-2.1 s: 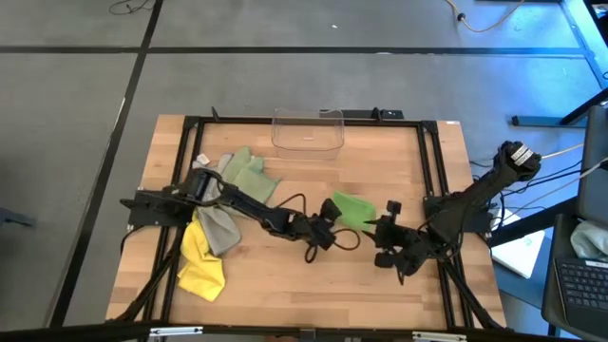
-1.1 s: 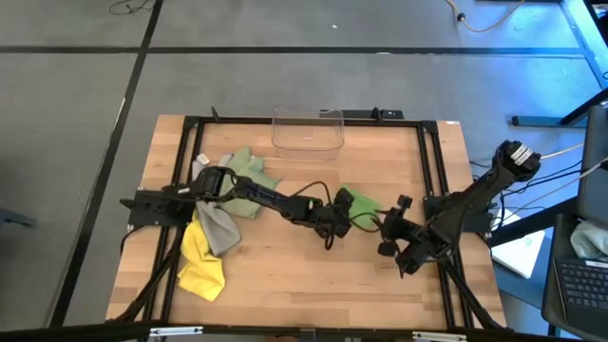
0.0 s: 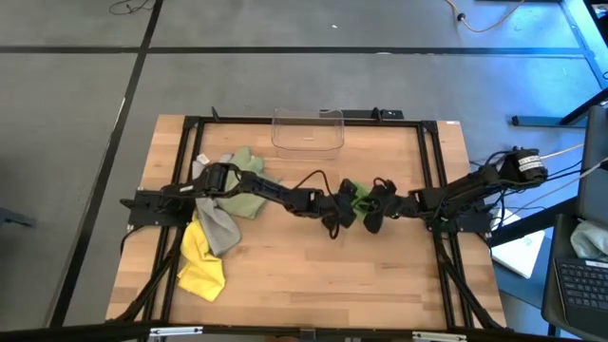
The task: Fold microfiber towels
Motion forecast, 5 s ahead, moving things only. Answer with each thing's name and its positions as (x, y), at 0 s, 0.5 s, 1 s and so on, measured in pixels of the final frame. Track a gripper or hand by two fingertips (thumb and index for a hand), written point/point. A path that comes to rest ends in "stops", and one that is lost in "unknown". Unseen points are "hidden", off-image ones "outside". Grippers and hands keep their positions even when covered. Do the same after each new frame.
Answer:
bright green towel: (357, 203) (357, 203) (357, 203) (356, 203) (353, 199) (349, 174) (335, 144) (315, 119) (312, 127) (308, 134) (307, 141)
robot's left gripper: (354, 197)/(347, 208) (353, 201)/(347, 209) (353, 206)/(347, 214) (350, 209)/(349, 210) (346, 203)/(346, 203) (342, 177)/(342, 177) (321, 116)/(321, 116) (310, 113)/(310, 113) (308, 136)/(308, 137) (307, 135)/(306, 140) (309, 130)/(308, 138)
robot's right gripper: (359, 206)/(362, 201) (358, 206)/(361, 201) (357, 207)/(360, 202) (356, 208)/(358, 203) (361, 208)/(361, 202) (382, 197)/(384, 191) (381, 198)/(383, 192) stops

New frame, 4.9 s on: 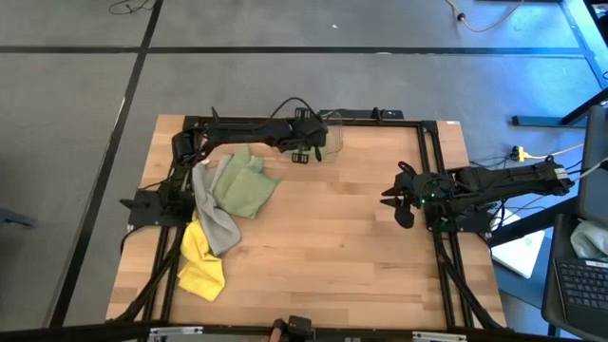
human hand: (277, 329)/(267, 337) (279, 315)/(269, 324) (270, 310)/(258, 314) (263, 315)/(253, 313) (266, 313)/(254, 313) outside outside outside outside outside outside
robot's left gripper: (309, 130)/(308, 137) (313, 127)/(312, 135) (304, 131)/(303, 138) (302, 143)/(301, 149) (306, 131)/(305, 136) (291, 134)/(290, 140) (269, 158)/(271, 163) (245, 214)/(247, 219) (226, 243)/(228, 249) (218, 251)/(223, 260) (217, 266)/(225, 273)
robot's right gripper: (381, 202)/(382, 196) (381, 202)/(382, 195) (379, 199)/(381, 192) (376, 199)/(378, 192) (377, 199)/(378, 193) (373, 199)/(375, 192) (362, 205)/(363, 199) (358, 206)/(358, 198) (359, 222)/(358, 215) stops

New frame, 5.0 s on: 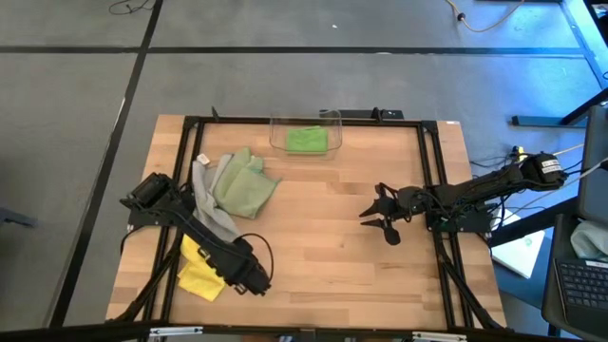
yellow towel: (200, 260) (200, 260) (198, 262) (197, 264) (219, 274) (282, 256) (307, 202) (309, 201) (312, 199) (313, 197) (315, 192)
robot's left gripper: (217, 266)/(225, 273) (214, 268)/(223, 274) (203, 270)/(212, 275) (205, 275)/(211, 280) (238, 279)/(238, 279) (299, 222)/(299, 223) (313, 189)/(313, 189) (322, 191)/(322, 191) (319, 194)/(319, 194) (316, 184)/(316, 184) (323, 182)/(323, 182)
robot's right gripper: (361, 224)/(359, 217) (361, 224)/(359, 217) (361, 224)/(359, 217) (361, 224)/(359, 217) (361, 224)/(359, 217) (360, 224)/(358, 217) (355, 216)/(353, 208) (348, 205)/(348, 195) (335, 222)/(336, 210) (331, 217)/(335, 206) (328, 204)/(332, 193)

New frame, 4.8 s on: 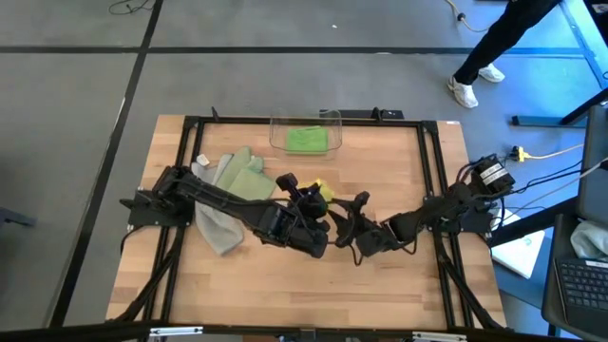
yellow towel: (313, 196) (317, 186) (322, 181) (321, 176) stops
robot's left gripper: (319, 184)/(319, 184) (323, 173)/(323, 173) (330, 170)/(330, 170) (327, 160)/(327, 160) (323, 158)/(323, 158) stops
robot's right gripper: (328, 210)/(332, 199) (324, 205)/(329, 194) (322, 195)/(326, 184) (318, 197)/(322, 185) (317, 203)/(320, 192) (316, 205)/(319, 193) (325, 187)/(331, 177) (326, 187)/(332, 178) (325, 194)/(331, 184) stops

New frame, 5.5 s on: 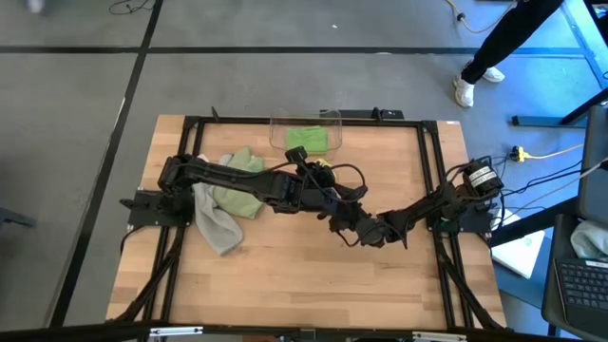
yellow towel: (322, 175) (320, 175) (317, 175) (315, 175) (313, 174) (313, 170) (317, 165) (321, 162) (324, 158) (329, 152) (336, 147)
robot's left gripper: (320, 163)/(320, 163) (317, 163)/(317, 163) (313, 164)/(313, 164) (313, 165)/(313, 165) (311, 165)/(311, 165) (293, 168)/(294, 171) (293, 166)/(295, 171) (294, 161)/(296, 165) (294, 145)/(298, 152) (301, 160)/(304, 167) (316, 177)/(317, 184)
robot's right gripper: (327, 192)/(332, 183) (327, 193)/(329, 186) (326, 184)/(329, 179) (321, 188)/(322, 186) (325, 181)/(325, 181) (342, 146)/(342, 146) (347, 120)/(347, 120) (350, 108)/(350, 108) (343, 115)/(343, 115) (352, 104)/(352, 104) (354, 105)/(354, 105)

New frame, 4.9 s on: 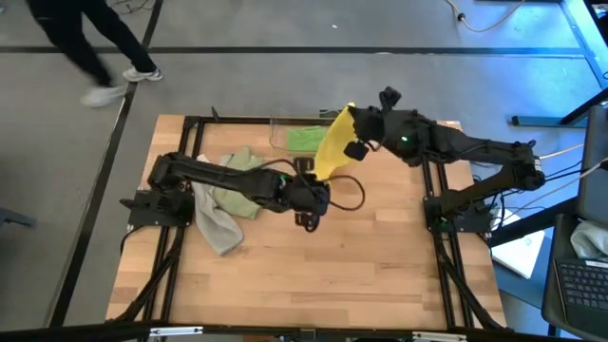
yellow towel: (333, 146) (350, 150) (337, 162) (329, 174) (331, 188) (333, 201) (337, 210) (335, 201) (337, 183) (339, 165) (340, 150)
robot's left gripper: (320, 182)/(320, 190) (332, 185)/(334, 191) (344, 164)/(347, 170) (329, 146)/(332, 150) (334, 158)/(337, 163) (326, 173)/(331, 179) (327, 173)/(332, 180) (341, 179)/(346, 186) (339, 176)/(343, 183) (328, 183)/(333, 189) (327, 207)/(328, 213)
robot's right gripper: (349, 107)/(349, 107) (365, 103)/(365, 103) (339, 128)/(339, 128) (341, 150)/(341, 150) (342, 167)/(342, 167) (347, 191)/(347, 191) (346, 178)/(346, 178) (340, 172)/(340, 172) (339, 154)/(339, 154) (343, 129)/(343, 129) (354, 102)/(354, 102)

